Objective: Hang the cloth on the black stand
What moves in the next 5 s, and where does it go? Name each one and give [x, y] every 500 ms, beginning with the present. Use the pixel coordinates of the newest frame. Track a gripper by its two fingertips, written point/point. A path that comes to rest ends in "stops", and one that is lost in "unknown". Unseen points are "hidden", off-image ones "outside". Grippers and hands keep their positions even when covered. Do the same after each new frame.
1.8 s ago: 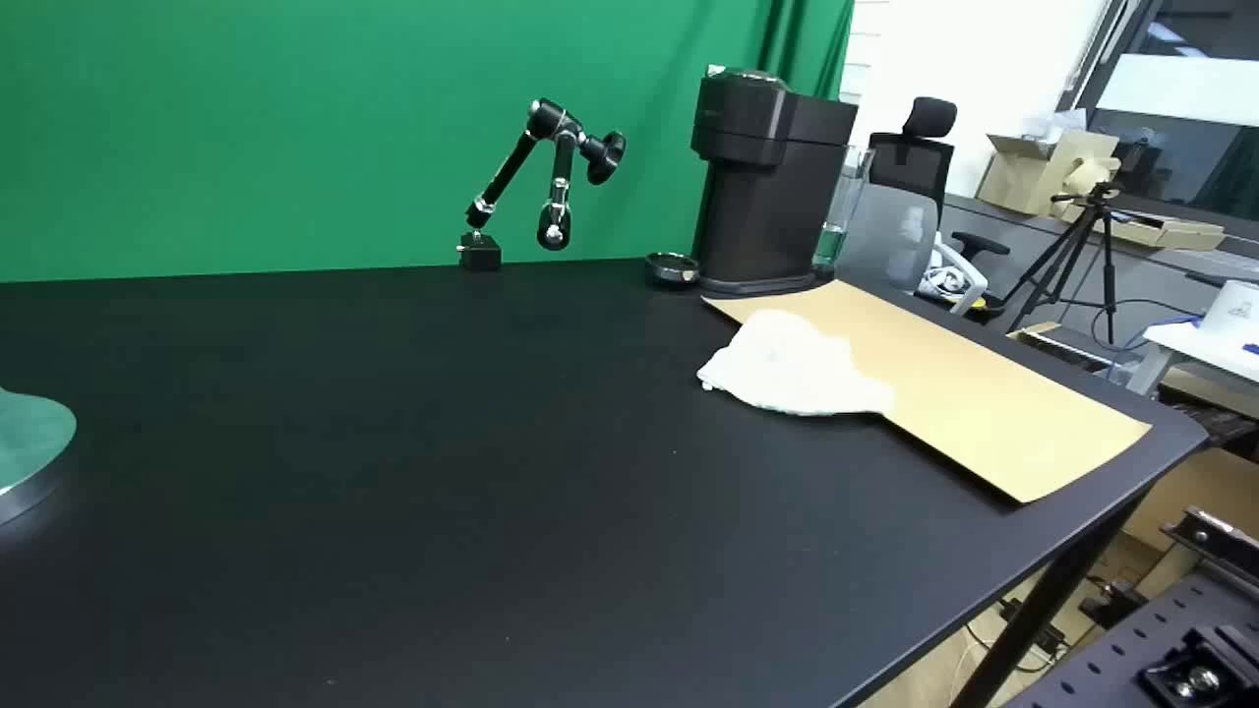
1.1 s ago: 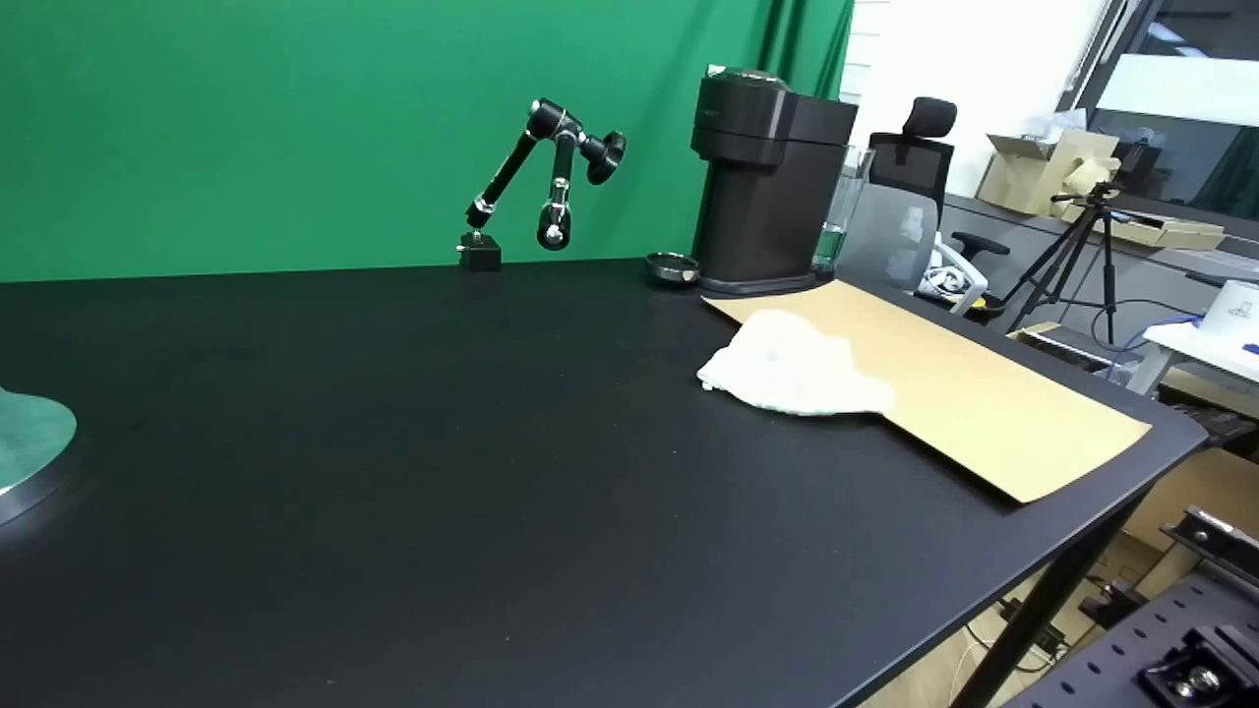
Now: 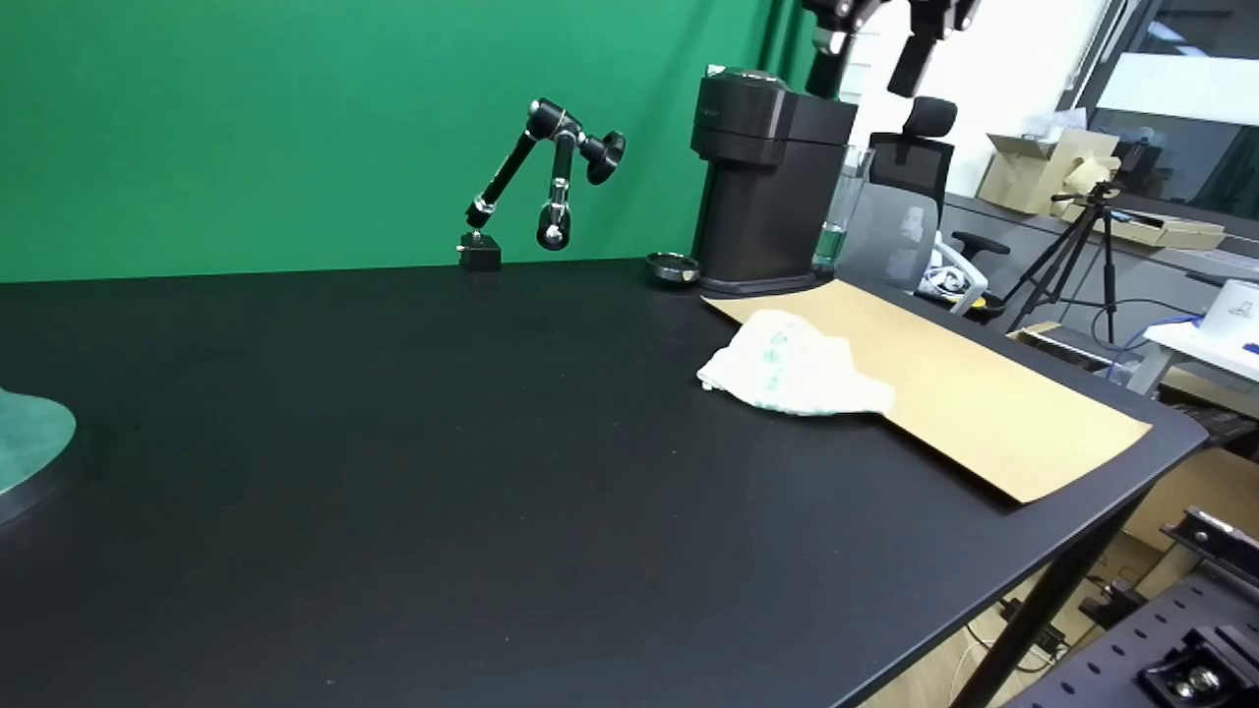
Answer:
white patterned cloth: [791, 368] [791, 368] [791, 368] [791, 368] [791, 368] [791, 368] [791, 368] [791, 369] [759, 336] [711, 285] [649, 231]
gripper: [900, 92]/[829, 94] [921, 111]/[855, 115] [925, 191]/[873, 206] [897, 247]/[854, 263] [895, 252]/[853, 269] [859, 279]/[820, 305] [819, 315]/[789, 337] [797, 330]/[786, 337] [791, 309]/[790, 310] [734, 218]/[733, 218] [625, 130]/[624, 130]

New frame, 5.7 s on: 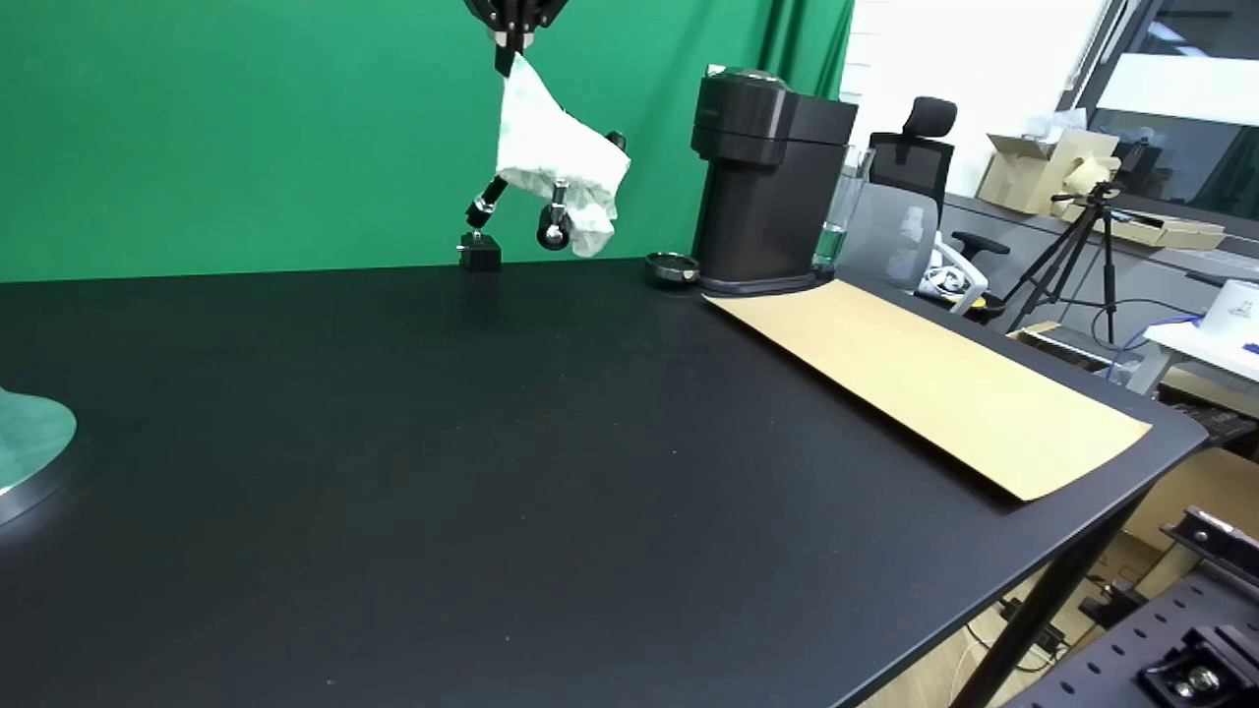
white patterned cloth: [559, 157] [562, 169] [566, 187] [569, 212] [570, 230] stops
gripper: [507, 73]/[505, 73] [495, 52]/[493, 52] [525, 102]/[524, 102] [531, 153]/[529, 153] [513, 180]/[512, 180] [498, 206]/[497, 206] [517, 213]/[482, 222] [520, 216]/[480, 227] [502, 234]/[500, 234] [500, 247]/[484, 252] [518, 241]/[462, 259]

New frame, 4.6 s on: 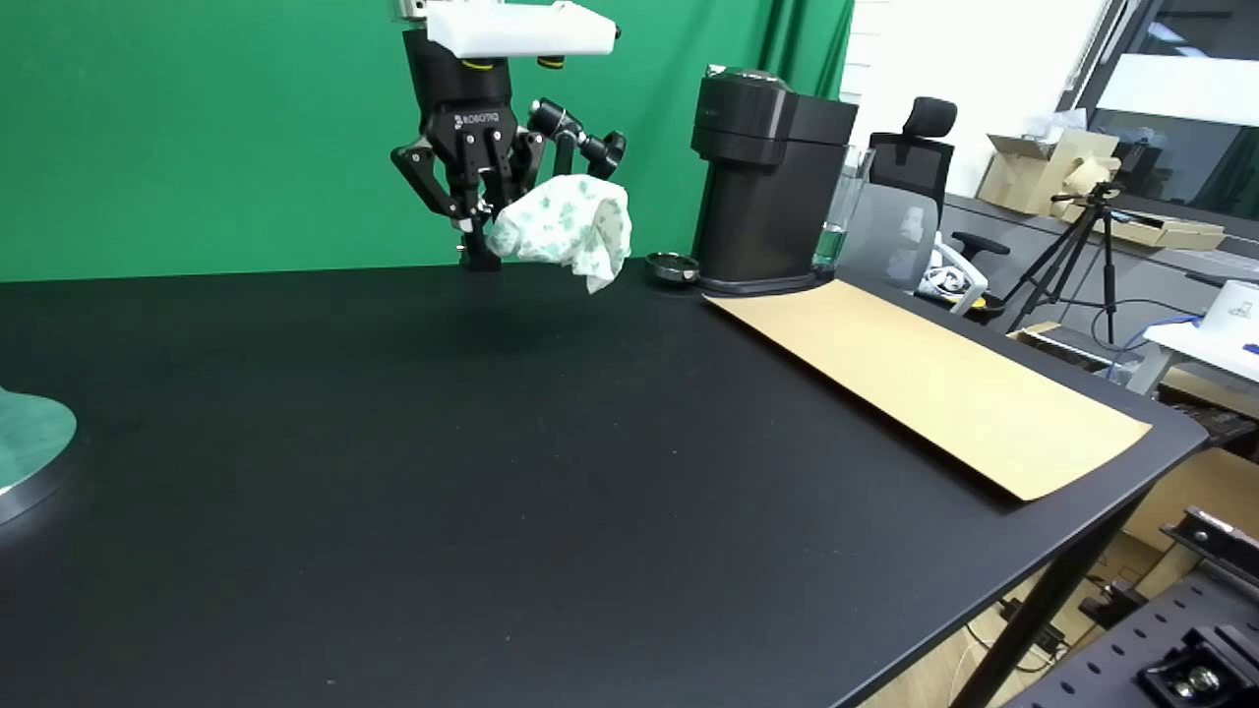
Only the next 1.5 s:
gripper: [503, 249]/[480, 257] [517, 232]/[456, 254] [470, 162]/[404, 201] [398, 115]/[328, 163]

